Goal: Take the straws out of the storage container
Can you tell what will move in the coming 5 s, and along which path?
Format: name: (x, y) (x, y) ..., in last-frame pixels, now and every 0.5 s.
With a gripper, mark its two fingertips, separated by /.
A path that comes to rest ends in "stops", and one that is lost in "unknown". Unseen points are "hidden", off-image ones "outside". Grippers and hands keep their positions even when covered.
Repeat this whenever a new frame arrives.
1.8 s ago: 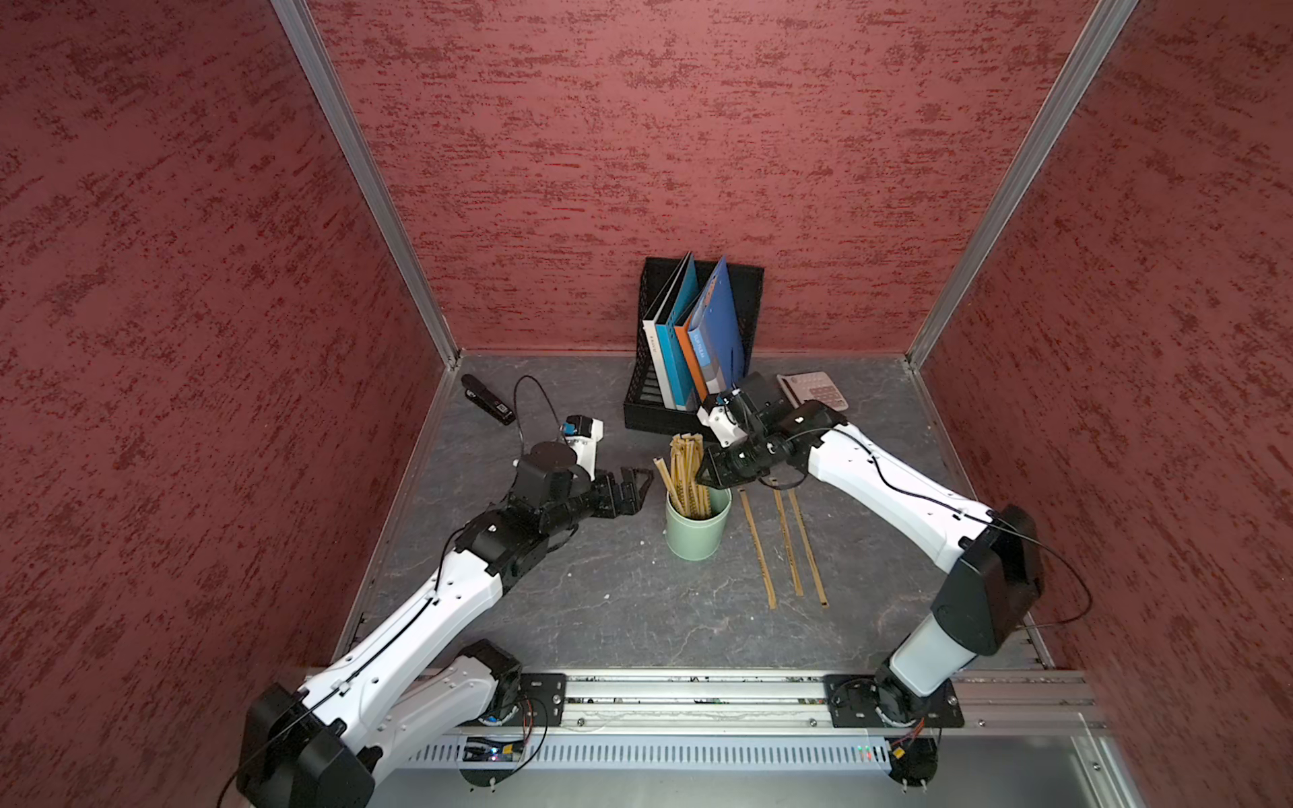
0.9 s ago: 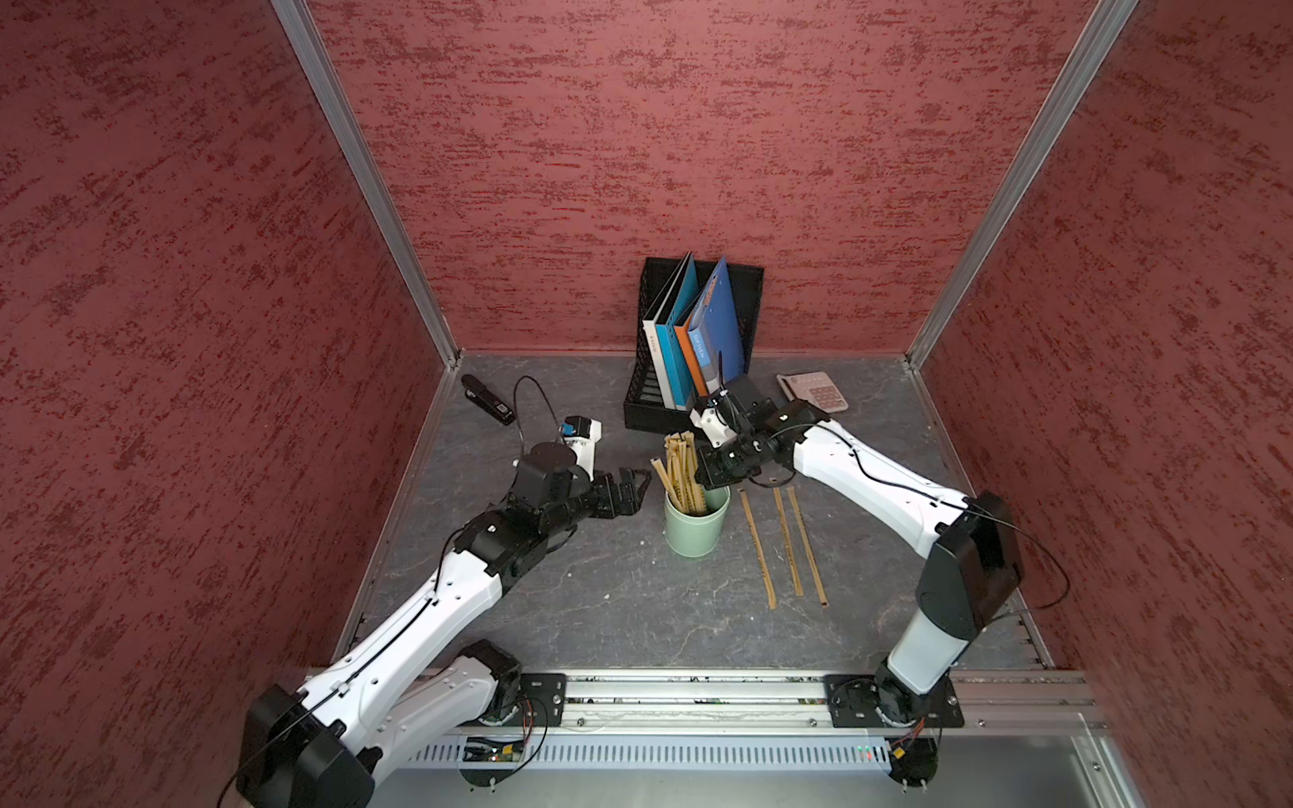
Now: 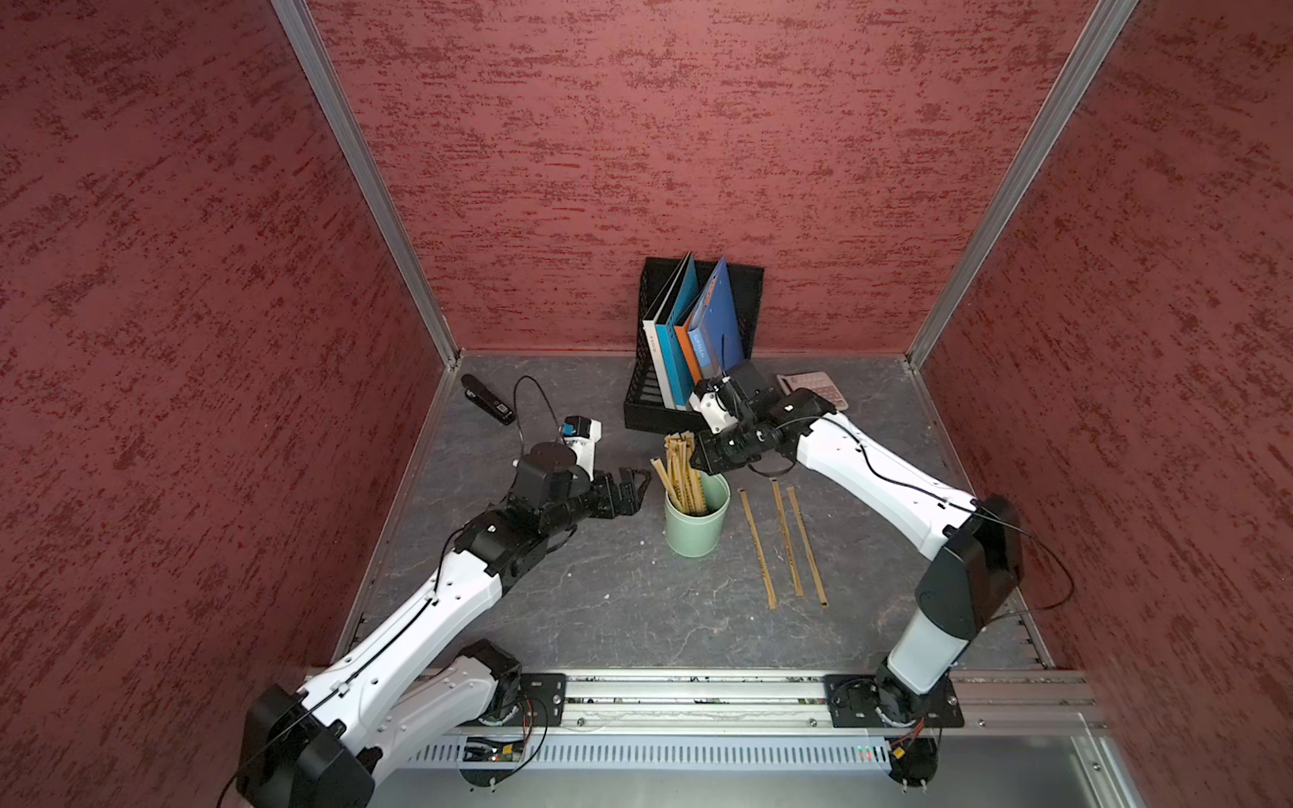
tan paper-wrapped straw: (695, 485) (692, 483) (692, 483) (693, 483) (708, 474) (736, 457) (772, 442) (779, 472) (765, 470) (739, 467) (714, 463)
tan paper-wrapped straw: (691, 485) (691, 485) (691, 485) (691, 485) (707, 476) (736, 459) (773, 445) (775, 472) (761, 470) (735, 469) (710, 467)
right gripper: (695, 467)/(691, 442) (692, 464)/(688, 441) (693, 461)/(692, 442) (697, 462)/(696, 442) (715, 456)/(715, 440) (747, 440)/(749, 431) (786, 424)/(787, 416) (783, 452)/(781, 444) (769, 442)/(767, 433) (745, 437)/(743, 427) (722, 433)/(718, 421)

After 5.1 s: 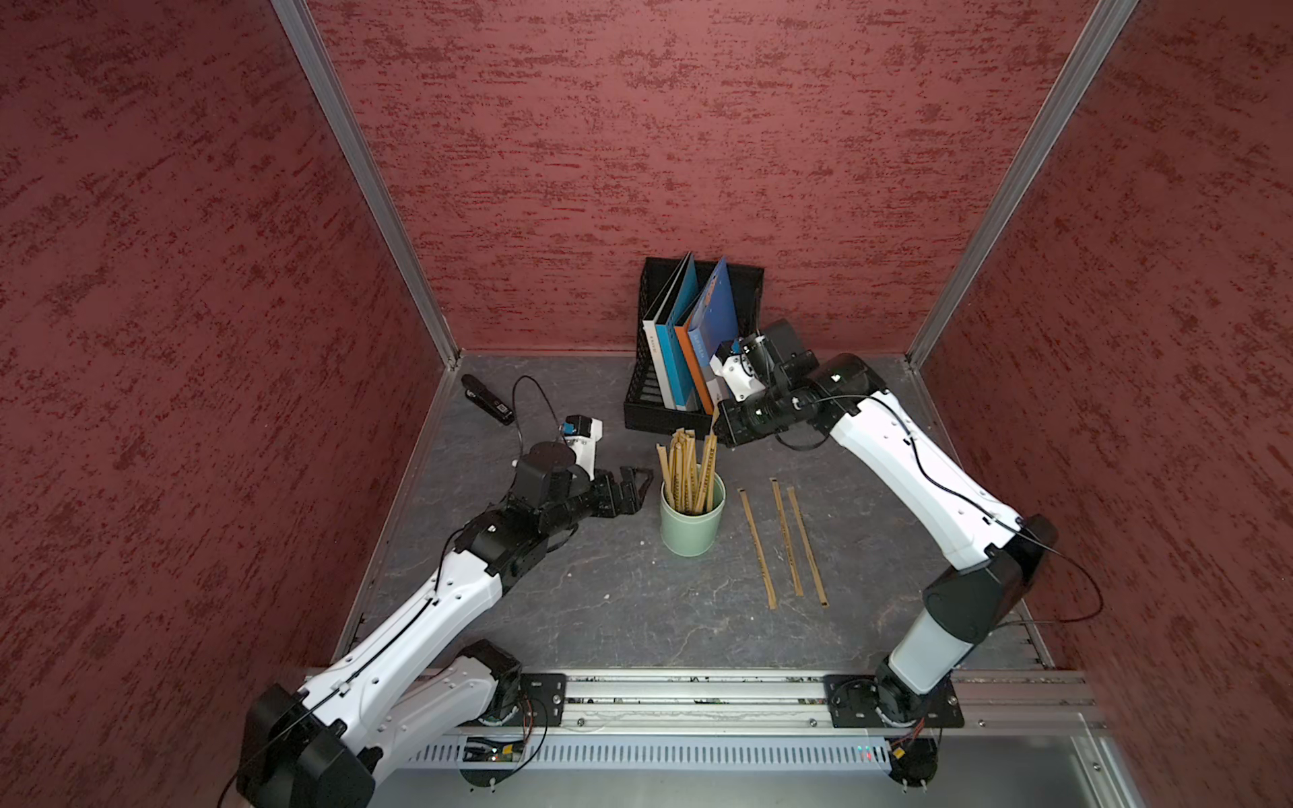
tan paper-wrapped straw: (709, 463) (703, 484) (703, 485) (702, 485) (700, 485) (699, 485) (715, 476) (769, 432) (786, 461) (776, 509) (772, 528)
right gripper: (717, 432)/(713, 420) (727, 452)/(712, 424) (726, 463)/(711, 434) (721, 467)/(705, 437) (712, 467)/(702, 439) (706, 463)/(702, 441) (724, 452)/(722, 439) (779, 411)/(780, 401) (785, 439)/(790, 433) (766, 478)/(775, 476) (760, 488)/(773, 484)

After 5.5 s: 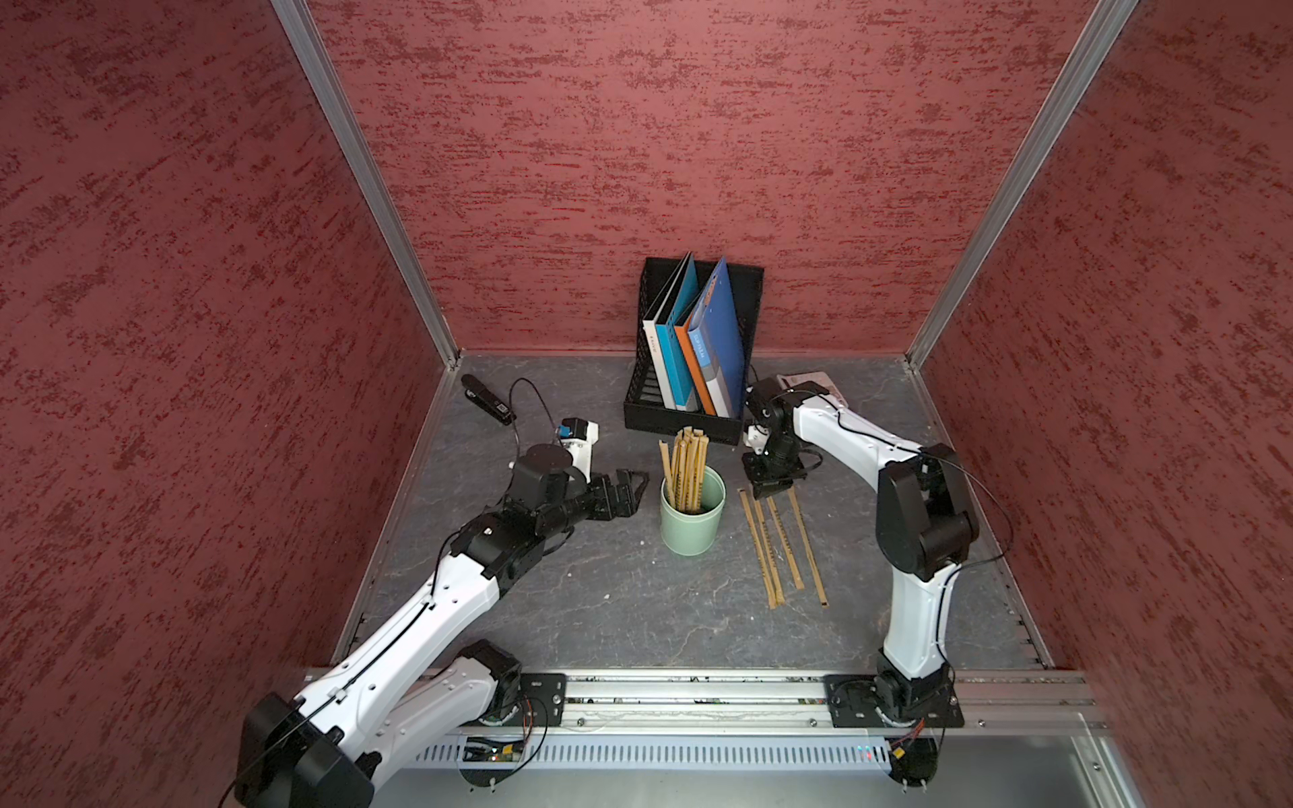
tan paper-wrapped straw: (697, 485) (697, 485) (697, 485) (696, 484) (695, 483) (695, 483) (693, 483) (698, 482) (703, 479) (705, 479) (752, 453)
right gripper: (754, 497)/(772, 493) (736, 483)/(737, 470) (719, 473)/(708, 452) (706, 474)/(705, 448) (694, 475)/(702, 445) (691, 473)/(700, 443) (694, 469)/(701, 444) (705, 462)/(710, 441) (711, 457)/(715, 440) (717, 457)/(721, 440) (763, 436)/(765, 425)

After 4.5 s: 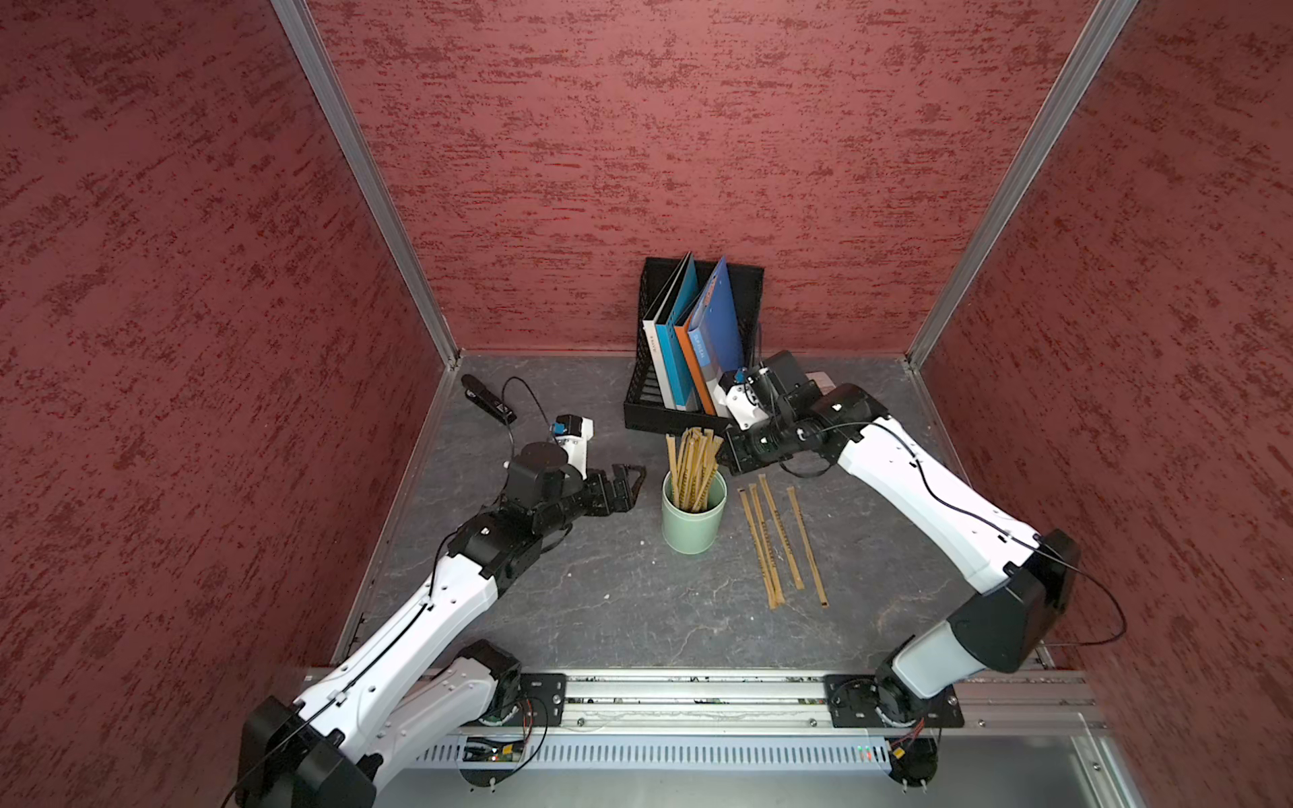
tan paper-wrapped straw: (705, 479) (752, 453) (789, 459) (812, 505) (829, 531) (832, 540) stops
left gripper: (634, 505)/(646, 467) (636, 504)/(648, 467) (636, 505)/(649, 468) (635, 507)/(647, 471) (632, 507)/(644, 471) (634, 506)/(646, 470) (636, 504)/(651, 469) (641, 501)/(657, 467) (651, 491)/(668, 460) (659, 482)/(676, 455) (665, 468)/(675, 450)
right gripper: (717, 457)/(721, 440) (763, 436)/(765, 425) (793, 440)/(797, 434) (806, 471)/(812, 469) (818, 490)/(825, 488) (811, 493)/(819, 488) (794, 484)/(801, 472) (777, 476)/(784, 457) (766, 470)/(775, 452) stops

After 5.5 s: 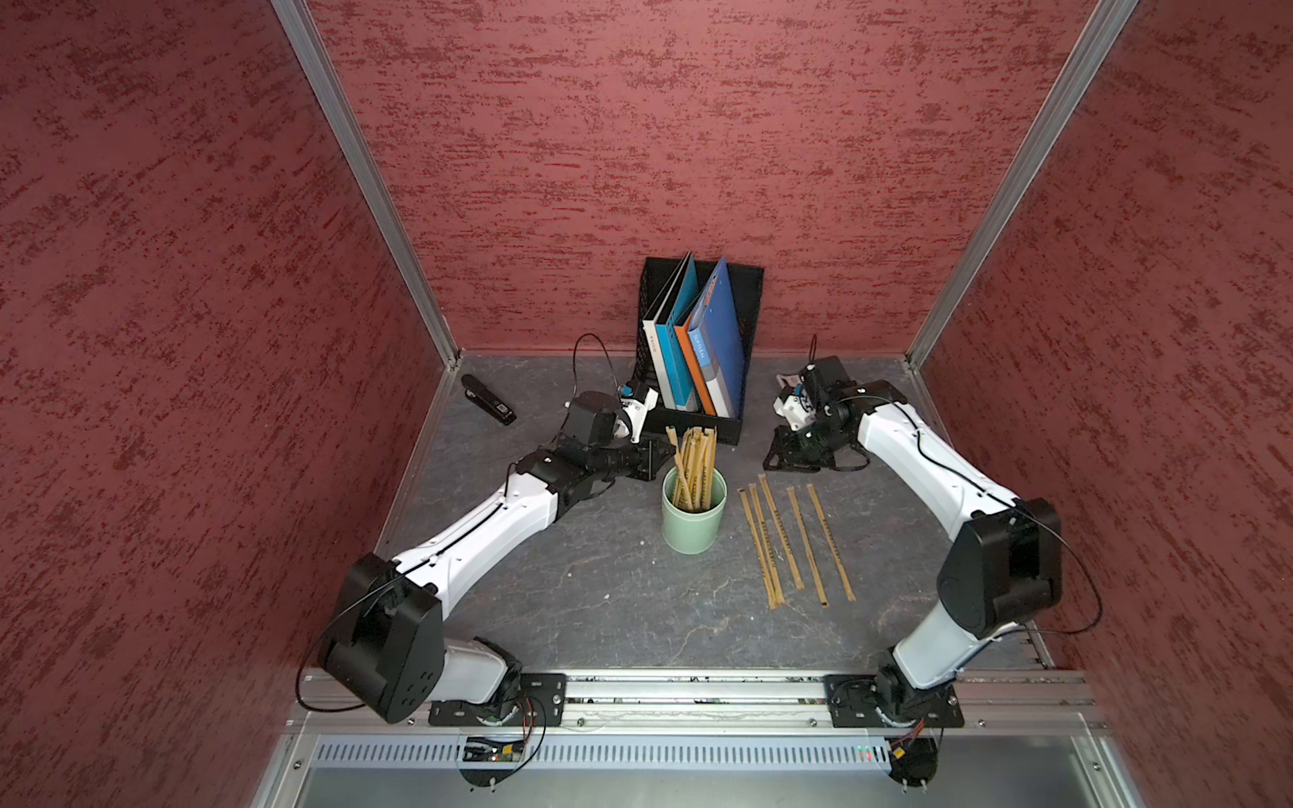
tan paper-wrapped straw: (681, 477) (657, 451) (634, 426) (621, 452) (616, 507) (615, 539) (618, 548) (624, 543) (630, 535) stops
left gripper: (671, 452)/(673, 444) (646, 426)/(648, 418) (622, 400)/(624, 392) (613, 419)/(617, 413) (614, 464)/(621, 460) (614, 489)/(622, 485) (620, 497)/(626, 484) (630, 495)/(632, 467) stops
right gripper: (764, 469)/(774, 450) (763, 465)/(772, 448) (762, 462)/(770, 445) (762, 457)/(770, 443) (761, 452)/(769, 440) (756, 451)/(764, 439) (741, 459)/(744, 444) (719, 473)/(713, 454) (716, 468)/(713, 450) (710, 464)/(713, 448) (707, 461)/(713, 448)

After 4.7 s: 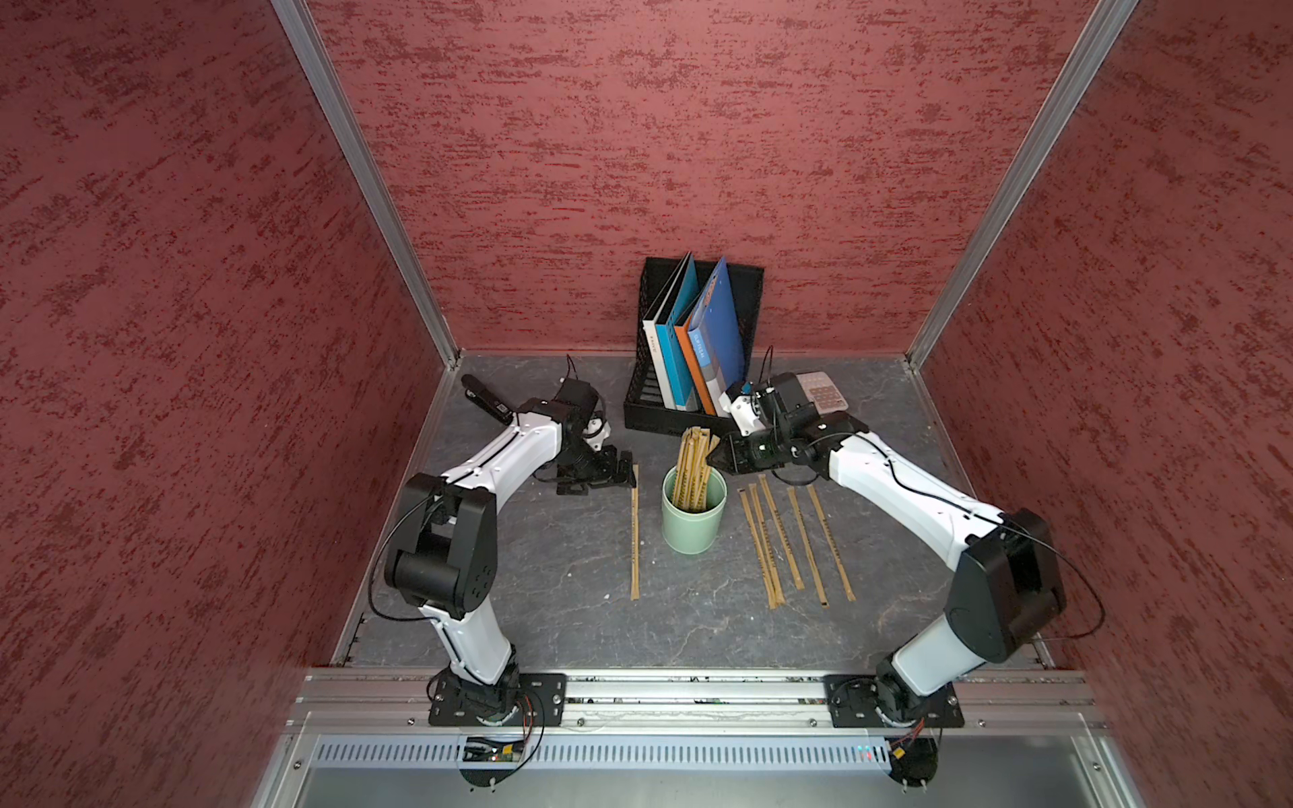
tan paper-wrapped straw: (703, 481) (703, 481) (709, 467) (758, 448) (796, 471) (861, 523) (855, 541) stops
right gripper: (707, 463)/(713, 448) (707, 461)/(713, 448) (715, 448)/(719, 440) (770, 418)/(774, 410) (794, 442)/(800, 440) (838, 475)/(848, 473) (834, 495)/(844, 493) (828, 493)/(857, 493) (768, 513)/(764, 495) (660, 574)/(644, 545) (632, 580)/(614, 549)

